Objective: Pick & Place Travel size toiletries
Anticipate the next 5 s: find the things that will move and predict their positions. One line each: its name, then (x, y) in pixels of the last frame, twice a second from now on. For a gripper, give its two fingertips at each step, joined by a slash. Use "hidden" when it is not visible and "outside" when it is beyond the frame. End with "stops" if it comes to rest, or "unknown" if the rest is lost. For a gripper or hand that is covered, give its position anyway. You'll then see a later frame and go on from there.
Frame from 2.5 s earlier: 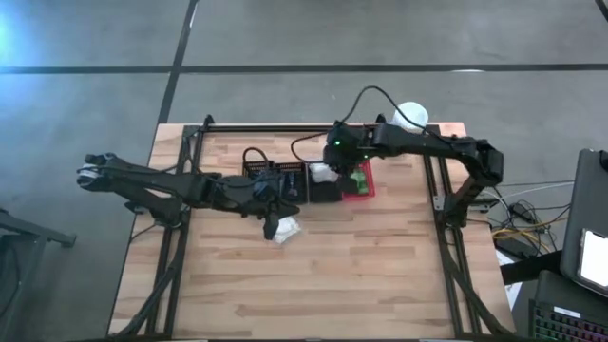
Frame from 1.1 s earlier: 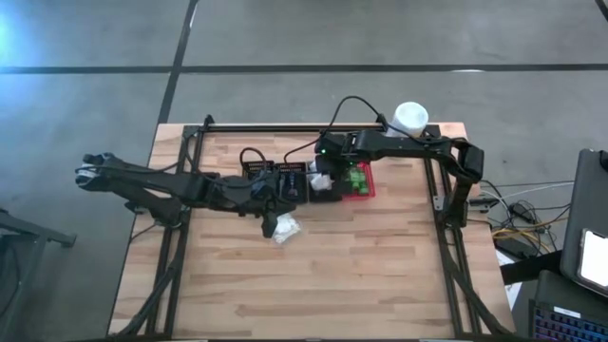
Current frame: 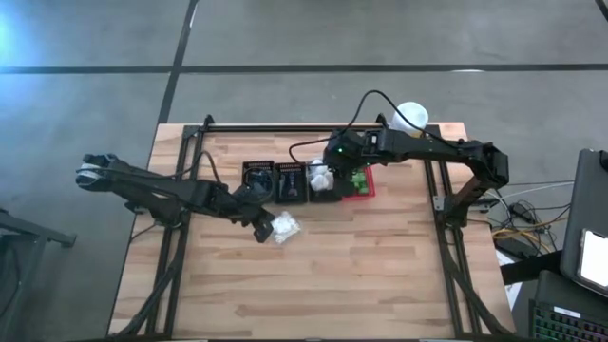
robot's right gripper: (330, 172)/(331, 166) (328, 173)/(328, 168) (326, 183)/(327, 177) (326, 182)/(326, 177) (325, 183)/(326, 178) (321, 183)/(323, 175) (321, 189)/(323, 181) (320, 189)/(322, 184) (320, 191)/(322, 186) (318, 205)/(320, 198) (318, 206)/(321, 198)

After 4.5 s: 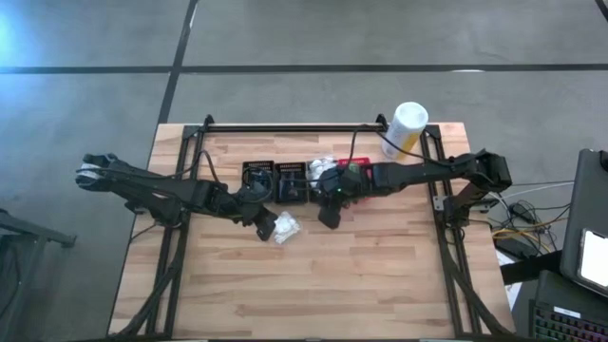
robot's right gripper: (318, 205)/(320, 198) (318, 206)/(321, 198) (318, 206)/(321, 198) (317, 205)/(320, 199) (318, 207)/(320, 203) (322, 208)/(323, 206) (328, 211)/(329, 209) stops

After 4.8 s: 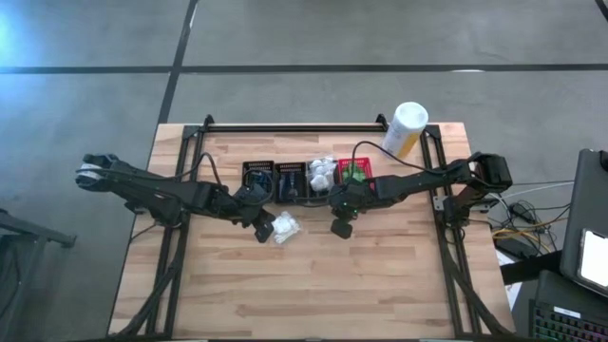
robot's left gripper: (275, 216)/(275, 217) (275, 216)/(275, 217) (275, 217)/(275, 217) (275, 216)/(275, 217) (275, 216)/(275, 217) (275, 216)/(275, 217) (275, 215)/(275, 215) (277, 217)/(278, 218) (276, 235)/(276, 235) (277, 240)/(277, 240) (279, 245)/(279, 245)
robot's right gripper: (332, 213)/(332, 212) (328, 212)/(328, 211) (326, 211)/(326, 211) (327, 211)/(327, 211) (327, 211)/(327, 211) (327, 212)/(327, 212) (329, 212)/(329, 212) (330, 213)/(330, 213) (329, 218)/(329, 218) (329, 222)/(329, 222) (322, 232)/(322, 232)

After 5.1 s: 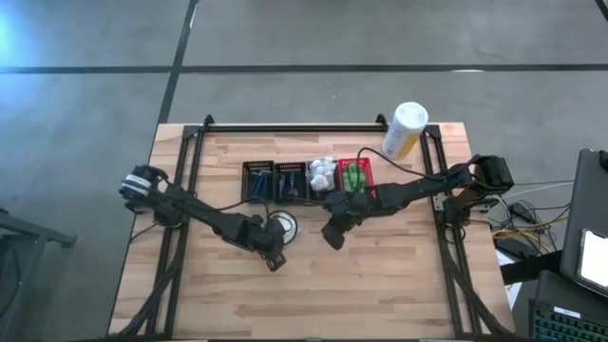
clear packet of white cotton pads: (283, 228) (275, 238) (275, 239) (274, 241) (273, 241) (273, 241) (272, 241) (272, 241) (272, 241) (279, 237) (291, 228)
robot's left gripper: (278, 248)/(278, 248) (269, 260)/(269, 260) (266, 246)/(266, 246) (262, 251)/(263, 251) (263, 251)/(263, 252) (264, 252)/(264, 252) (264, 253)/(264, 254) (264, 253)/(264, 254) (265, 253)/(265, 253) (271, 252)/(272, 253) (272, 240)/(272, 240)
robot's right gripper: (322, 232)/(322, 232) (322, 230)/(322, 230) (323, 229)/(323, 229) (322, 236)/(322, 235) (311, 239)/(313, 236) (293, 246)/(298, 240) (284, 249)/(290, 241) (279, 249)/(285, 239) (276, 248)/(280, 241) (280, 245)/(280, 245) (296, 227)/(296, 227)

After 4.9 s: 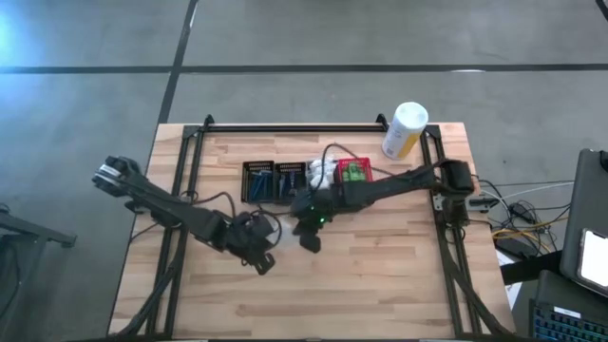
clear packet of white cotton pads: (288, 232) (303, 212) (319, 191) (323, 184) (324, 185) stops
robot's left gripper: (273, 246)/(273, 246) (272, 226)/(272, 226) (273, 225)/(273, 226) (274, 226)/(274, 226) (274, 226)/(275, 226) (278, 227)/(279, 227) (285, 219)/(285, 220) (305, 200)/(305, 200) (300, 186)/(300, 186) (269, 182)/(269, 183) (250, 188)/(250, 189)
robot's right gripper: (293, 235)/(293, 234) (324, 189)/(324, 189) (332, 183)/(332, 182) (333, 188)/(332, 188) (334, 193)/(332, 186) (341, 183)/(340, 169) (373, 162)/(377, 147) (388, 190)/(385, 174) (381, 206)/(372, 189) (387, 204)/(377, 189) (390, 200)/(381, 186)

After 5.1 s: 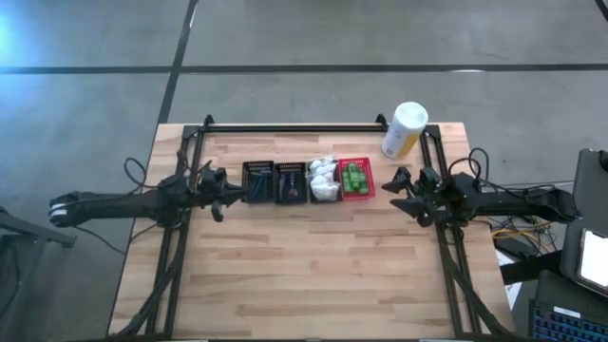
robot's left gripper: (249, 189)/(249, 190) (249, 195)/(249, 195) (247, 193)/(247, 194) (235, 184)/(235, 185) (235, 187)/(235, 188) (235, 187)/(235, 188) (240, 196)/(240, 197) stops
robot's right gripper: (389, 200)/(381, 187) (381, 203)/(376, 192) (382, 202)/(378, 193) (388, 208)/(383, 197) stops

